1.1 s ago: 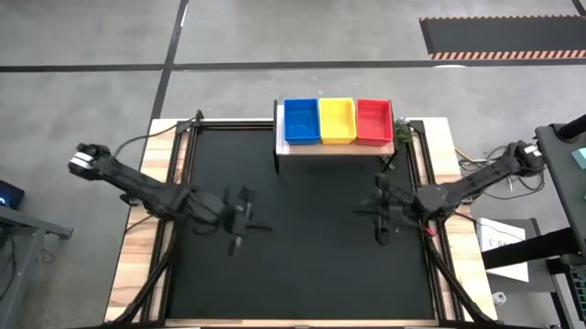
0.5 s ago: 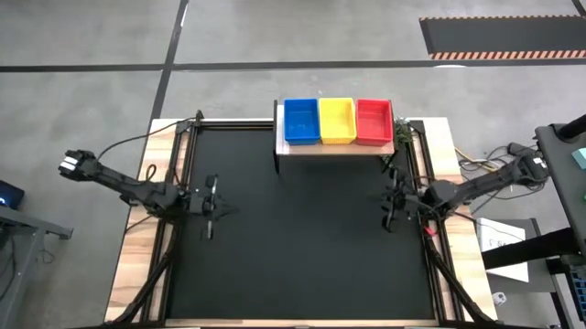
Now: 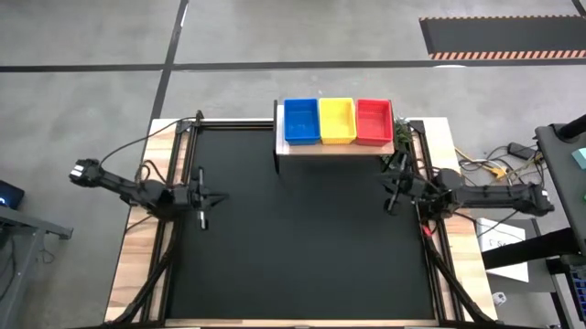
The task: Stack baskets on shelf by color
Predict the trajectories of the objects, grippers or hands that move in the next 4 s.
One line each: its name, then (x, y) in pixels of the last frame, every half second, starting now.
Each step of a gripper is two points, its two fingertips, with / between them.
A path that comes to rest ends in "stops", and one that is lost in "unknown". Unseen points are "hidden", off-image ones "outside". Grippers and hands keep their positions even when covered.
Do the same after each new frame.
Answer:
left gripper: (229, 196)/(229, 195) (229, 196)/(229, 194) (232, 198)/(232, 196) (234, 200)/(234, 199) (237, 202)/(237, 200) (238, 204)/(238, 202) (240, 207)/(240, 205) (243, 211)/(243, 209) (245, 214)/(245, 212)
right gripper: (375, 175)/(375, 177) (384, 188)/(384, 190) (380, 193)/(380, 195) stops

